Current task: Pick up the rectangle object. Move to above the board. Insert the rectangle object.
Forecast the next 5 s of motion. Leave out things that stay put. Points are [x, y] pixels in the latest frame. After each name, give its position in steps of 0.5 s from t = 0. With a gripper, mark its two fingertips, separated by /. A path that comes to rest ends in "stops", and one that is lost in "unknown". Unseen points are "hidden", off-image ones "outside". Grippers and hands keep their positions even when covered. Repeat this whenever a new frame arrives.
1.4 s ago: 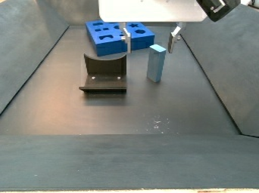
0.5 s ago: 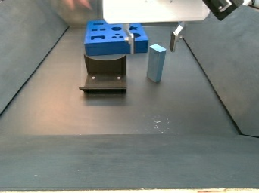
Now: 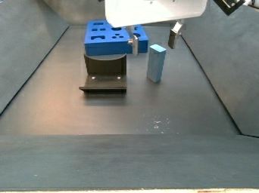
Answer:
light blue rectangular block: [156, 63] [156, 63] [156, 63] [156, 63] [159, 63] [161, 62] [162, 62] [163, 61] [164, 62] [164, 54] [166, 38]
white robot gripper: [136, 55]/[171, 48] [140, 54]/[172, 47] [144, 54]/[173, 46] [148, 53]/[175, 44] [152, 61]/[171, 54] [156, 68]/[168, 63] [157, 71]/[167, 67] [157, 71]/[167, 67] [159, 72]/[168, 68] [159, 64]/[169, 60] [160, 48]/[170, 44]

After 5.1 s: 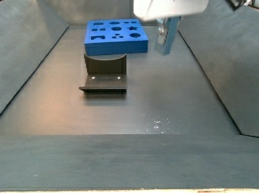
light blue rectangular block: [166, 34] [169, 17] [172, 0] [163, 0] [154, 0] [148, 0] [147, 0] [145, 0] [140, 2] [134, 3] [127, 1]
white robot gripper: [161, 44]/[171, 41] [164, 24]/[174, 21] [167, 4]/[176, 2] [158, 2]/[167, 1] [149, 1]/[158, 0] [143, 0]/[152, 0] [142, 0]/[151, 0] [140, 0]/[150, 0] [134, 6]/[144, 5] [129, 7]/[139, 7] [122, 5]/[132, 5]

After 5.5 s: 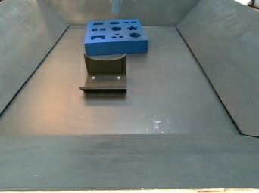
light blue rectangular block: [117, 0] [108, 6] [104, 5] [104, 4] [107, 7] [107, 10] [102, 0] stops
white robot gripper: [111, 3]/[121, 4] [102, 10]/[112, 11] [100, 9]/[109, 11] [100, 8]/[109, 11] [102, 11]/[110, 15] [103, 14]/[111, 17] [101, 1]/[104, 4] [101, 0]/[103, 0] [104, 0]/[104, 0] stops

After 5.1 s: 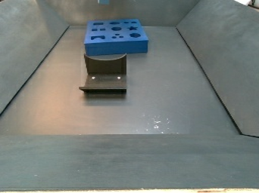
light blue rectangular block: [104, 0] [99, 1] [97, 5] [98, 11] [102, 11] [103, 12] [102, 13] [102, 15] [102, 16] [101, 17] [99, 17]
white robot gripper: [104, 0]/[102, 0] [100, 3]/[97, 6] [98, 9]/[96, 12] [99, 15]/[96, 19] [102, 16]/[100, 20] [103, 17]/[101, 21] [103, 18]/[100, 22] [103, 19]/[100, 23] [103, 20]/[100, 24] [102, 22]/[99, 26] [100, 22]/[97, 26]

